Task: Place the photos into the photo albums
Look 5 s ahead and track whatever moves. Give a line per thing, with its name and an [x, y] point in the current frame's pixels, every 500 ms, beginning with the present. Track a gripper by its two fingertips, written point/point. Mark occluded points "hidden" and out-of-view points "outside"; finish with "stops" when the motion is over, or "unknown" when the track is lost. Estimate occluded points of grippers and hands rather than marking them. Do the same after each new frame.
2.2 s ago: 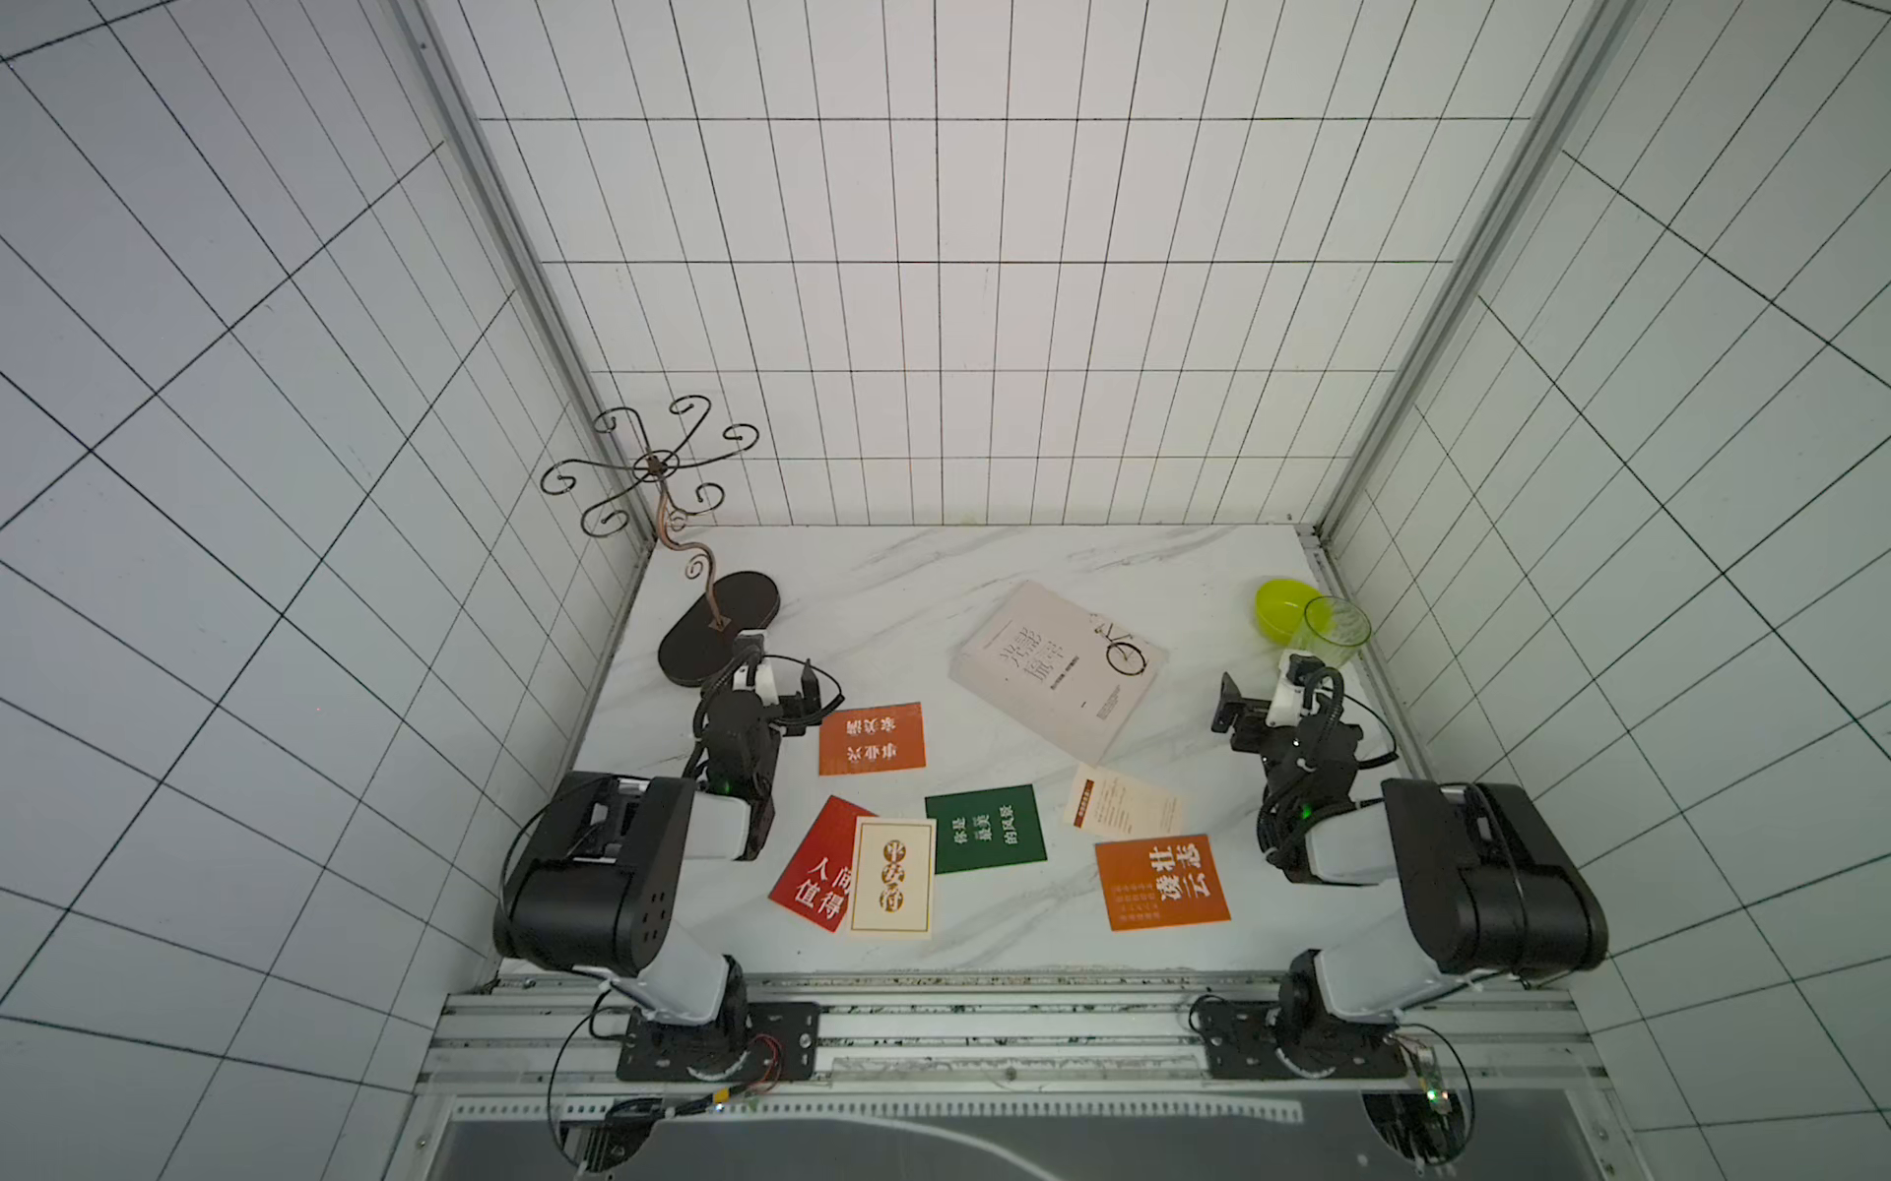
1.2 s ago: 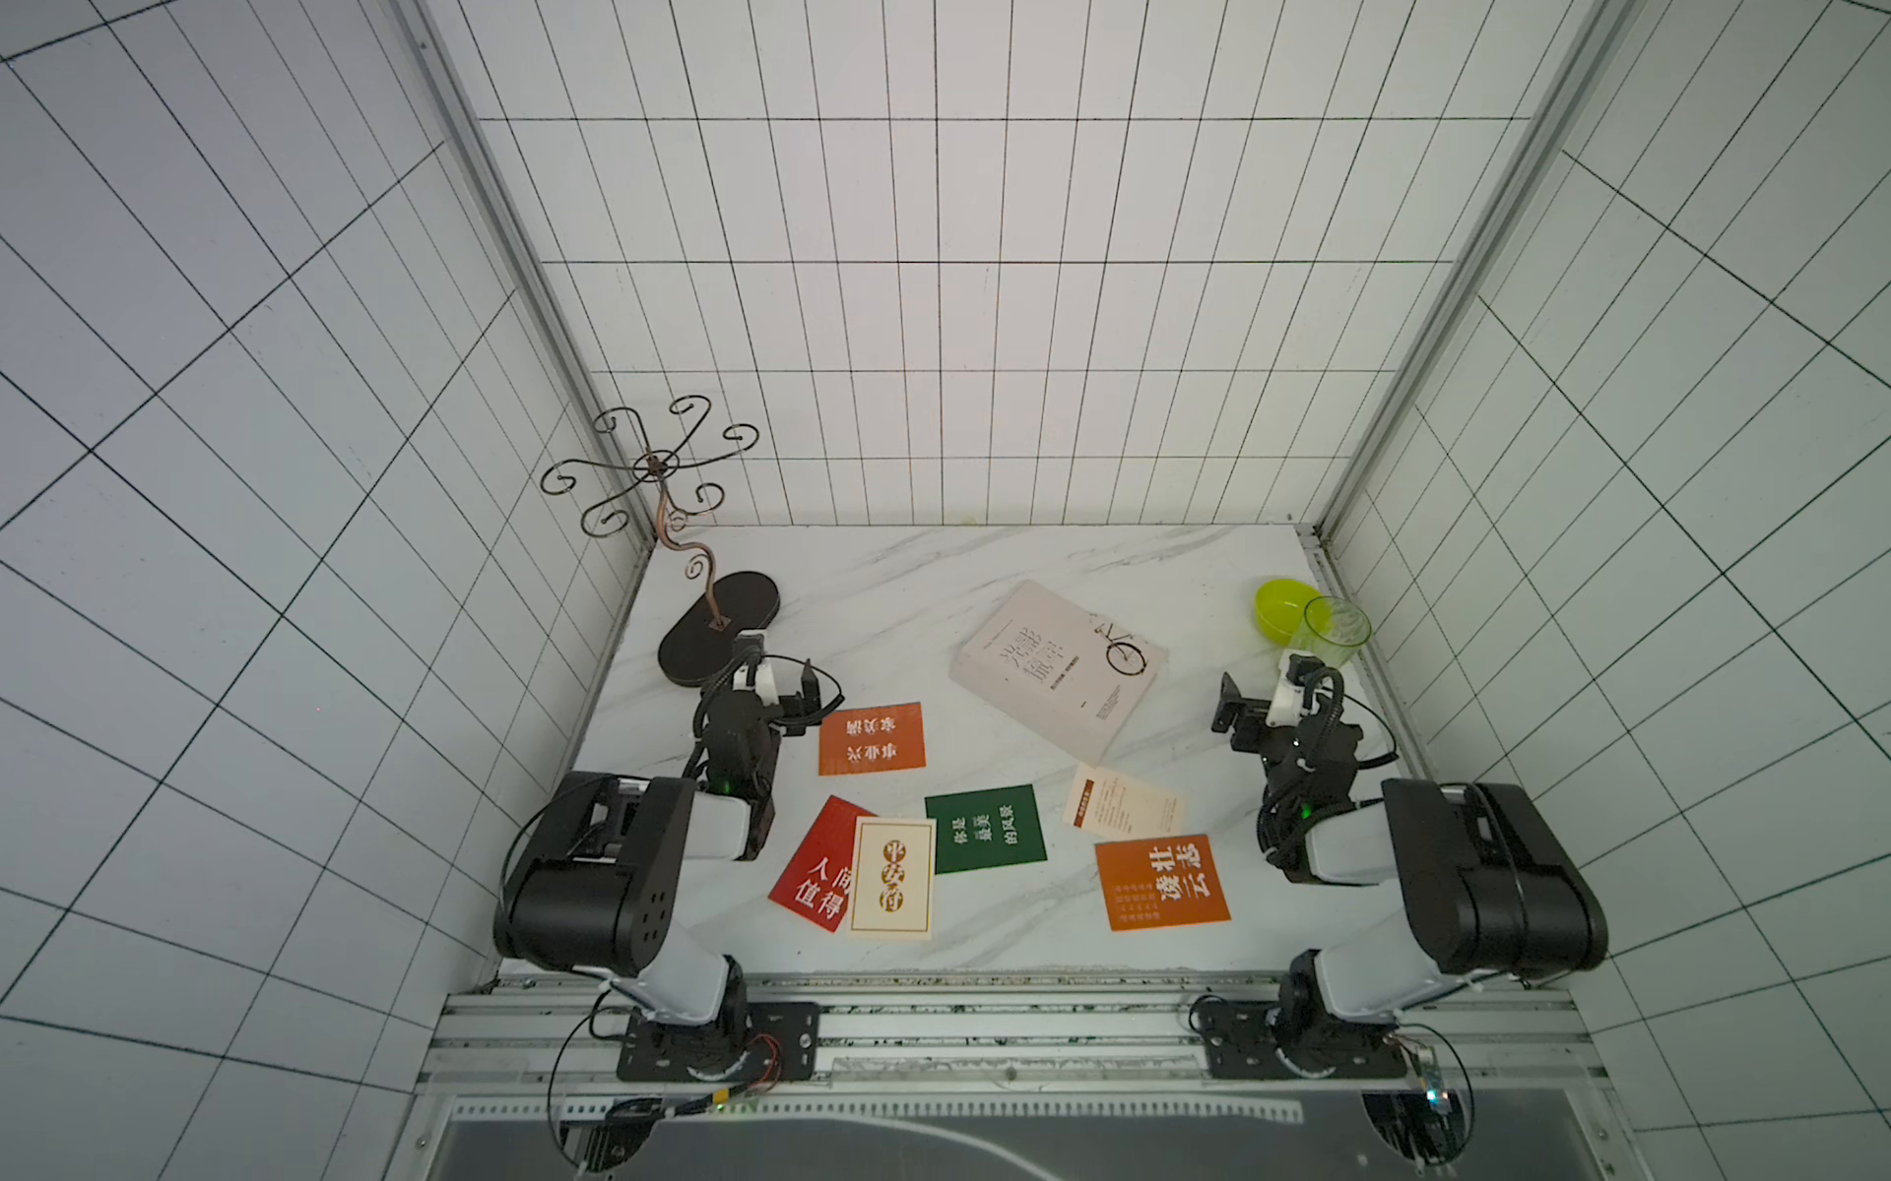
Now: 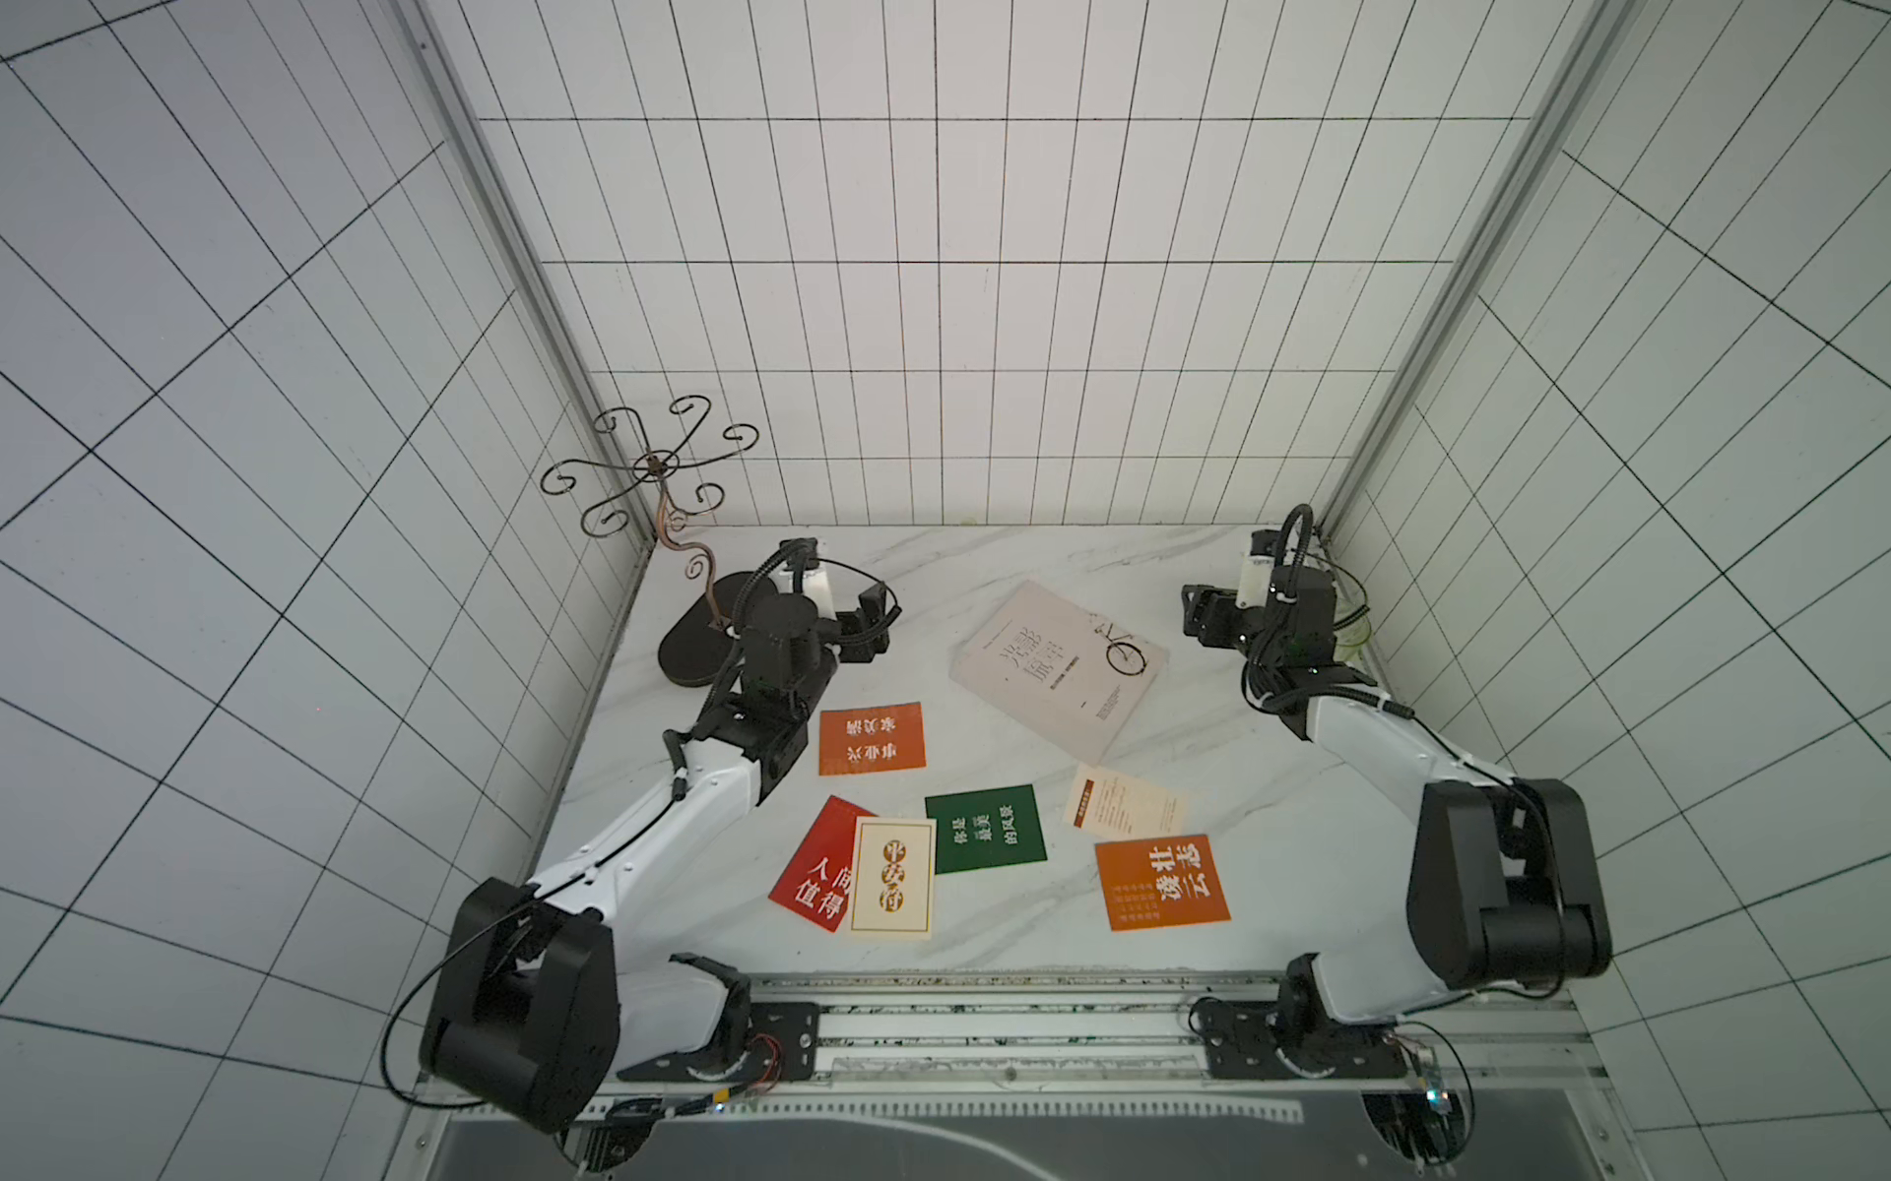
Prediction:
cream card with orange stripe: [1123, 803] [1123, 803] [1123, 803] [1123, 803] [1123, 803] [1123, 803] [1123, 803] [1109, 797] [1083, 773] [1075, 750] [1075, 750]
robot's left gripper: [823, 588]/[879, 586] [931, 648]/[983, 658] [952, 656]/[1001, 667] [962, 664]/[1011, 672] [963, 669]/[1014, 671] [978, 701]/[1026, 695] [996, 712]/[1043, 704] [997, 705]/[1045, 696] [1002, 660]/[1047, 648] [1014, 652]/[1058, 640] [1030, 639]/[1074, 627]
robot's right gripper: [1184, 590]/[1235, 595] [1141, 574]/[1190, 581] [1132, 585]/[1180, 594] [1100, 565]/[1147, 572] [1103, 578]/[1153, 582] [1091, 618]/[1144, 625] [1102, 633]/[1151, 643] [1100, 640]/[1141, 652] [1099, 646]/[1137, 660] [1106, 641]/[1142, 656] [1115, 652]/[1148, 670]

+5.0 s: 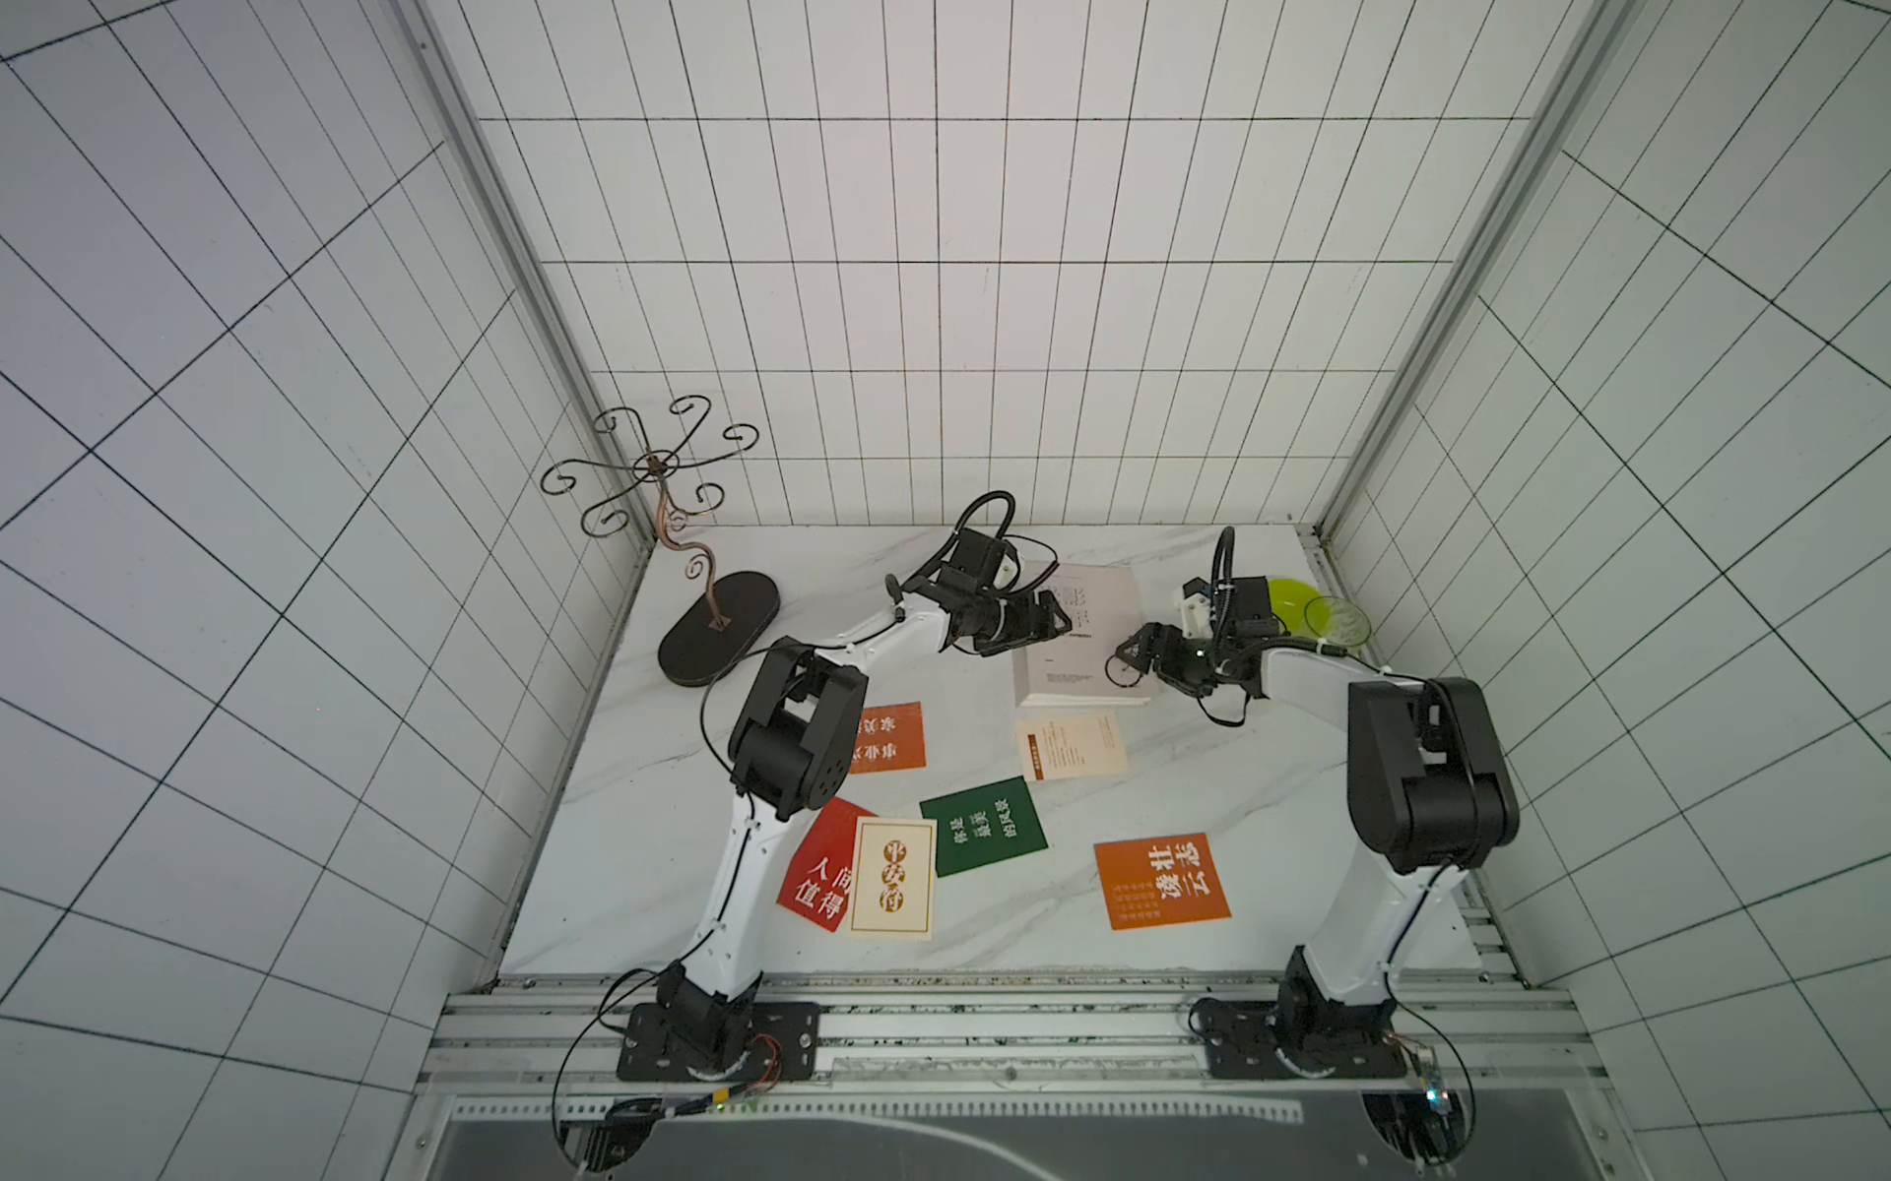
robot's left gripper: [1030, 639]/[1074, 627] [1036, 645]/[1079, 633] [998, 609]/[1042, 599] [1015, 643]/[1059, 636] [1025, 677]/[1067, 669] [1025, 678]/[1066, 669] [1025, 678]/[1066, 669] [1025, 678]/[1067, 669] [1027, 680]/[1069, 671] [1012, 636]/[1055, 627] [967, 635]/[1011, 627]
robot's right gripper: [1115, 652]/[1148, 670] [1103, 647]/[1135, 665] [1107, 651]/[1138, 671] [1106, 647]/[1133, 666] [1125, 651]/[1158, 675] [1136, 661]/[1157, 676] [1142, 656]/[1153, 664] [1127, 650]/[1141, 663] [1133, 656]/[1139, 662] [1141, 650]/[1144, 653] [1160, 631]/[1163, 633]

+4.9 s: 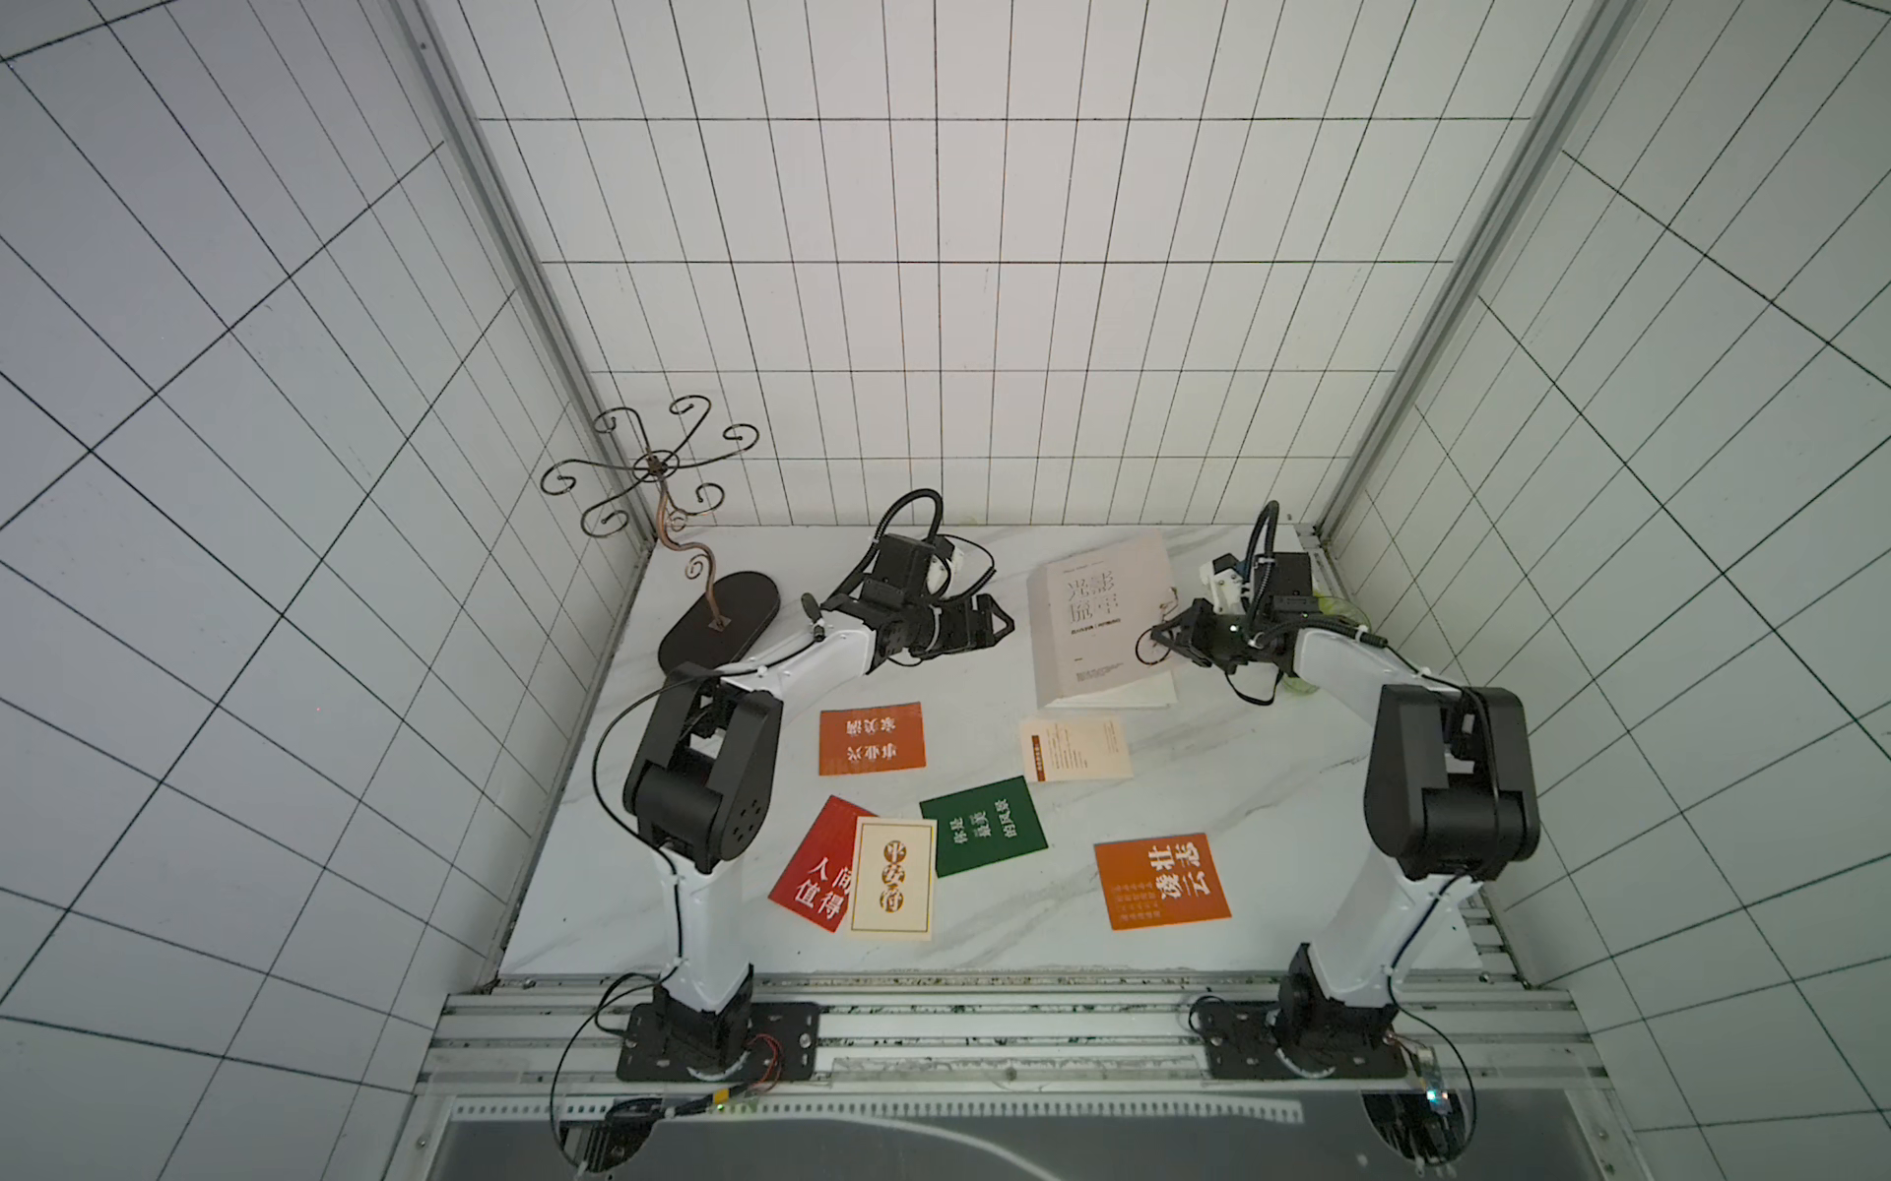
robot's left gripper: [969, 635]/[1013, 626] [956, 620]/[1001, 613] [949, 619]/[994, 611] [947, 647]/[991, 637] [933, 662]/[978, 652] [932, 662]/[977, 652] [930, 658]/[975, 648] stops
robot's right gripper: [1157, 634]/[1160, 636] [1163, 625]/[1167, 626] [1154, 616]/[1159, 617] [1158, 594]/[1163, 595] [1105, 587]/[1113, 585] [1057, 611]/[1078, 604] [1014, 623]/[1052, 614] [975, 634]/[1016, 629] [978, 613]/[1014, 613] [1078, 594]/[1113, 602] [1065, 620]/[1096, 627]

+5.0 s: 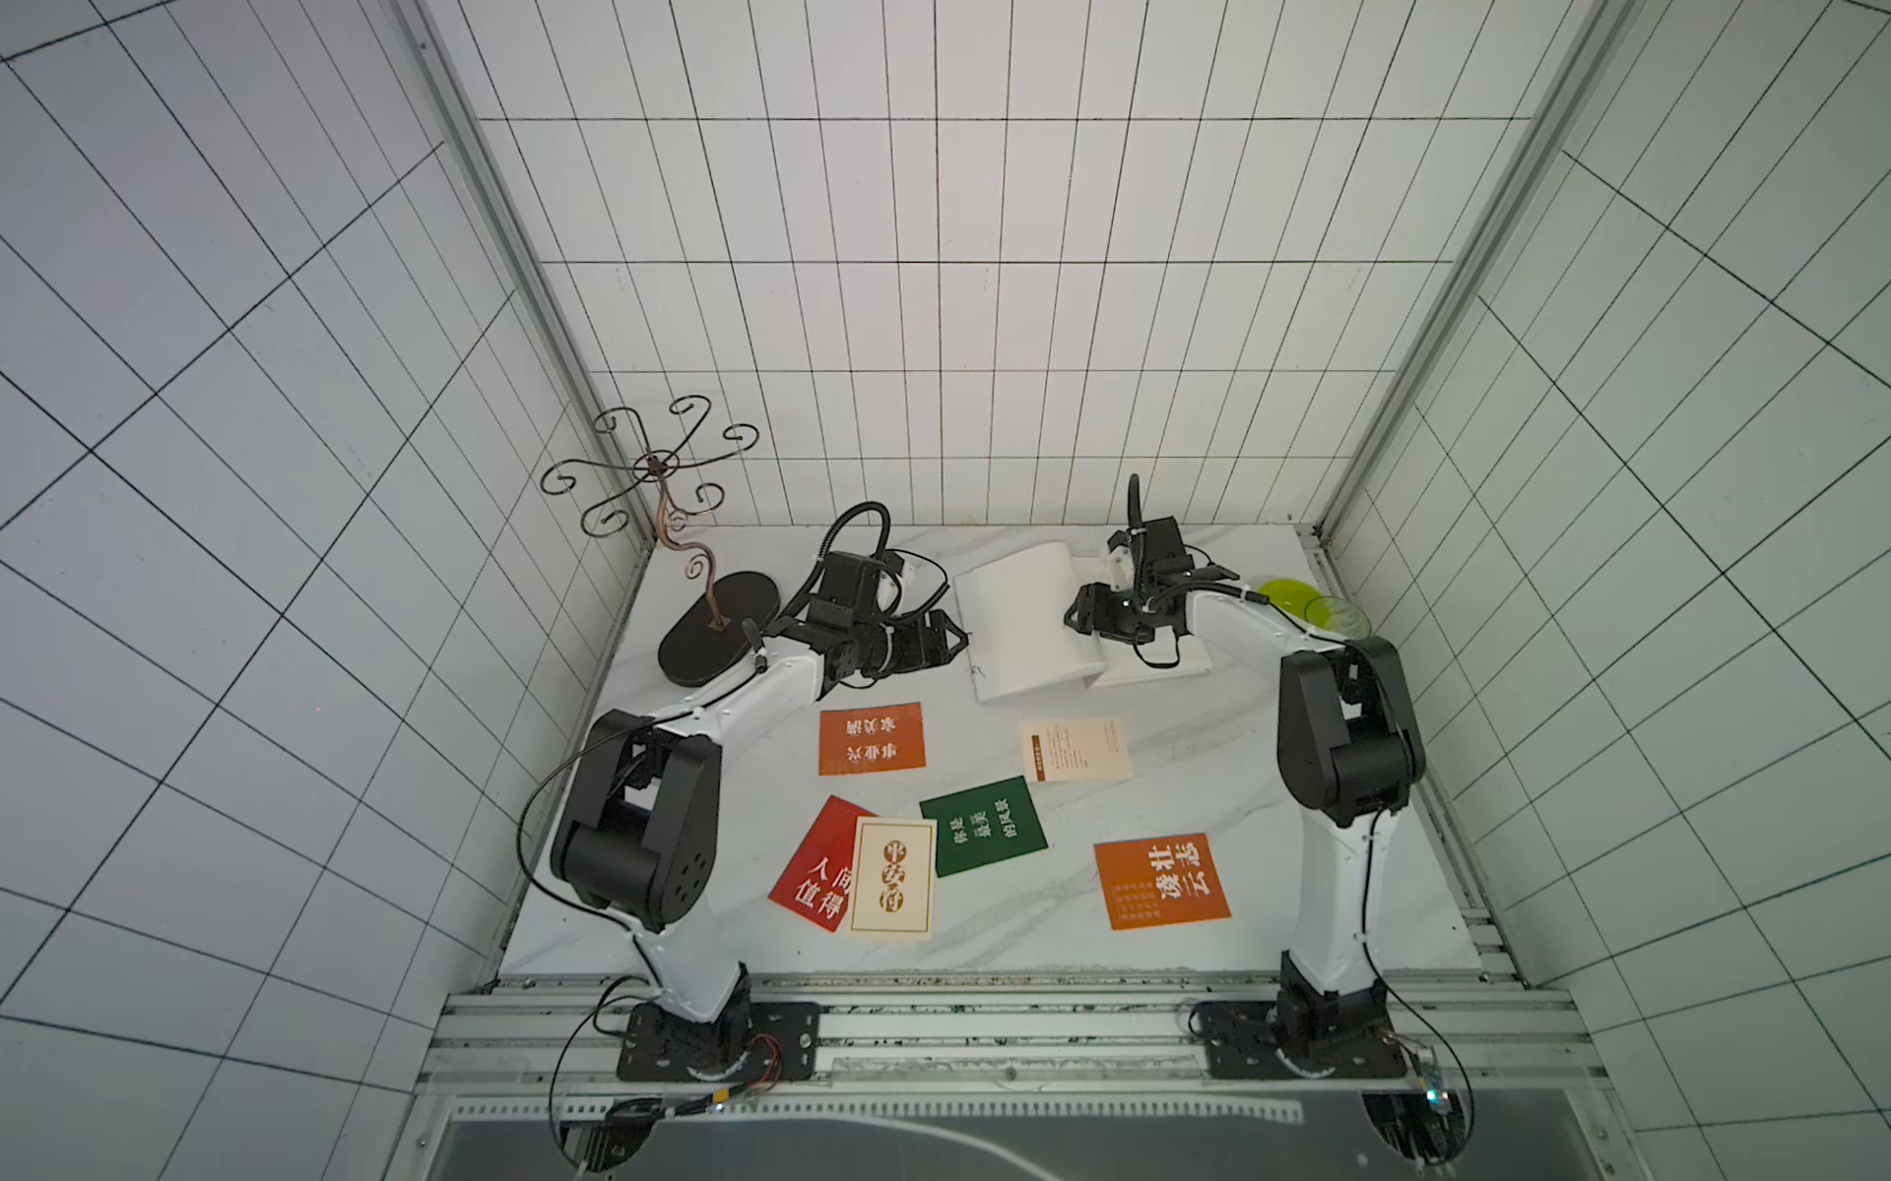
robot's left gripper: [919, 651]/[965, 640] [920, 651]/[965, 641] [920, 651]/[965, 641] [920, 657]/[966, 647] [981, 698]/[1030, 704] [1027, 750]/[1074, 761] [1043, 768]/[1089, 779] stops
robot's right gripper: [1065, 620]/[1096, 627] [1040, 646]/[1075, 644] [1024, 674]/[1065, 664] [1032, 620]/[1074, 616] [1115, 675]/[1149, 684] [1124, 715]/[1156, 726] [1115, 719]/[1142, 733] [1111, 728]/[1137, 742] [1110, 718]/[1134, 732] [1108, 704]/[1130, 718] [1105, 704]/[1120, 715]

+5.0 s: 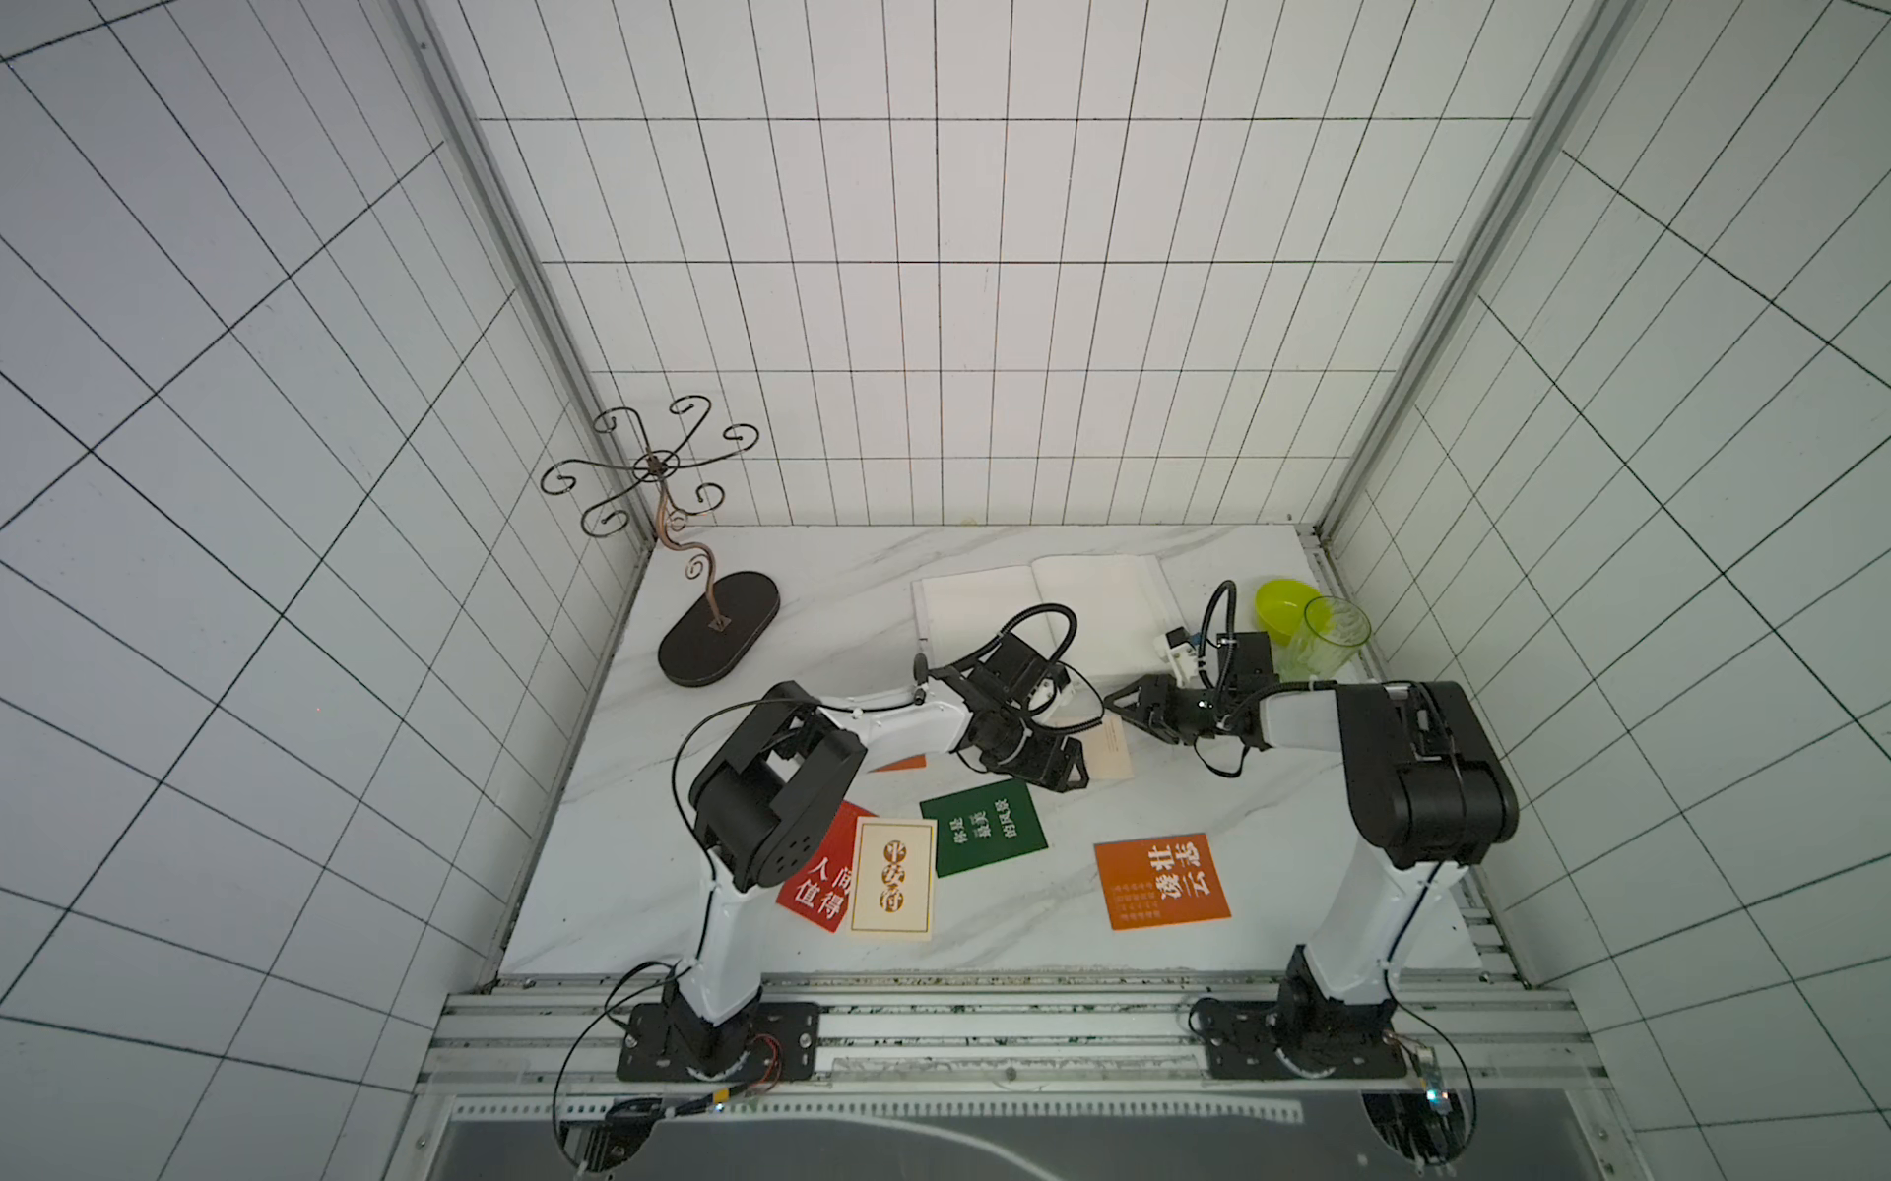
cream card with orange stripe: [1075, 750] [1076, 749] [1078, 747] [1090, 715] [1087, 678] [1073, 647] [1065, 644] [1066, 640] [1059, 632] [1059, 621] [1076, 616]
robot's left gripper: [1038, 769]/[1084, 783] [1038, 769]/[1084, 783] [1036, 768]/[1083, 782] [1030, 690]/[1075, 703] [971, 648]/[1005, 643] [987, 628]/[1013, 622] [1000, 631]/[1022, 623] [1018, 626]/[1034, 619] [1027, 625]/[1027, 625] [1014, 591]/[1014, 591] [999, 589]/[1003, 587]
robot's right gripper: [1105, 704]/[1120, 715] [1109, 712]/[1117, 719] [1111, 719]/[1112, 720] [1127, 684]/[1127, 684] [1130, 654]/[1131, 655] [1110, 612]/[1110, 613] [1102, 611]/[1103, 612] [1105, 606]/[1106, 607] [1099, 600]/[1100, 600] [1065, 585]/[1066, 586] [1054, 583]/[1054, 583]

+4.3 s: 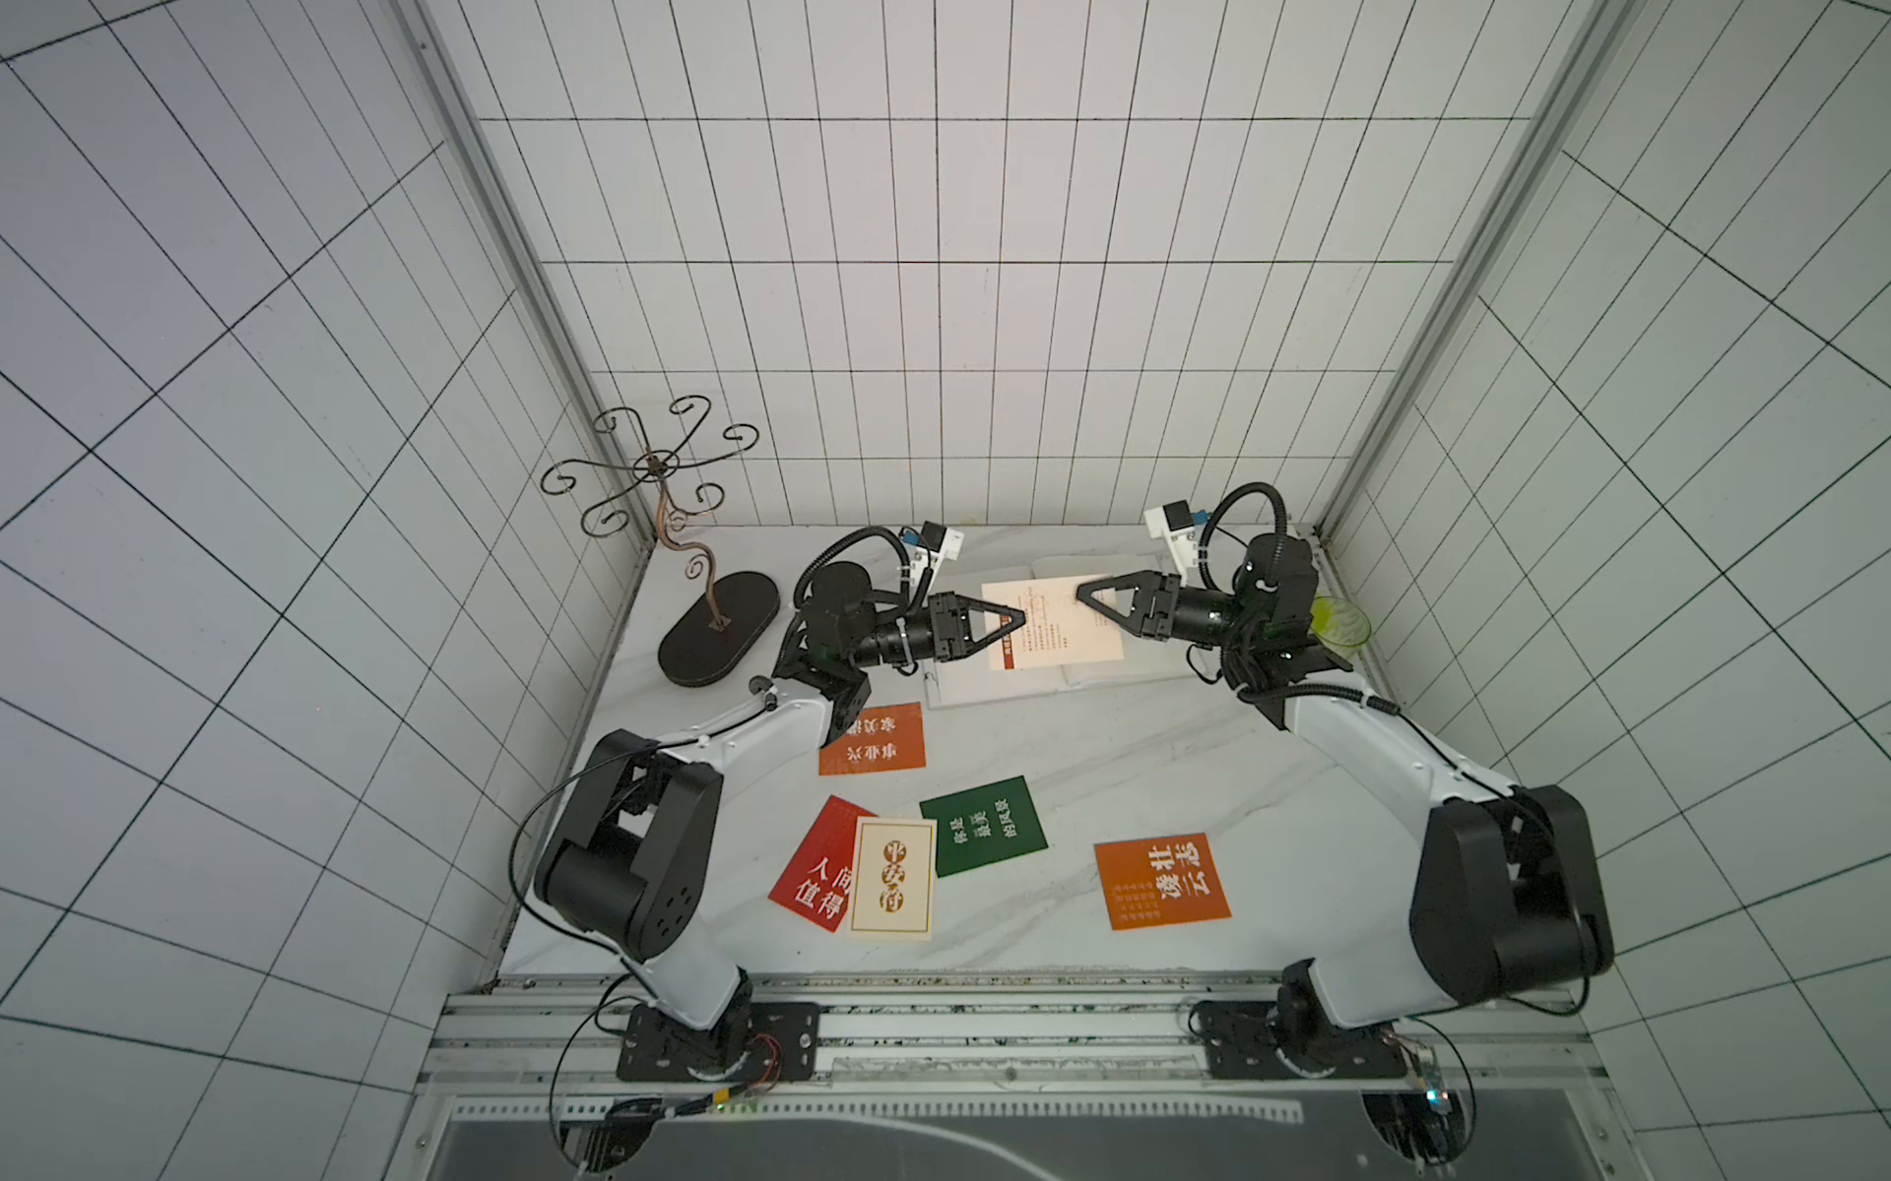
cream card with orange stripe: [1052, 623] [1069, 618] [1086, 612] [1100, 611] [1104, 624] [1105, 632] [1103, 640] [1108, 635] [1119, 620] [1115, 625] [1102, 644]
robot's left gripper: [1022, 616]/[1022, 616] [1006, 589]/[1006, 589] [958, 574]/[971, 567] [993, 635]/[1014, 625] [990, 659]/[1013, 651] [973, 667]/[995, 657] [973, 667]/[995, 656] [968, 666]/[990, 655] stops
robot's right gripper: [1077, 590]/[1079, 593] [1058, 582]/[1058, 582] [1095, 559]/[1095, 559] [1112, 610]/[1114, 610] [1117, 614]/[1118, 614] [1116, 628]/[1117, 629] [1117, 637]/[1119, 637] [1113, 640]/[1114, 640] [1130, 613]/[1131, 613] [1115, 619]/[1117, 620] [1110, 632]/[1111, 632]

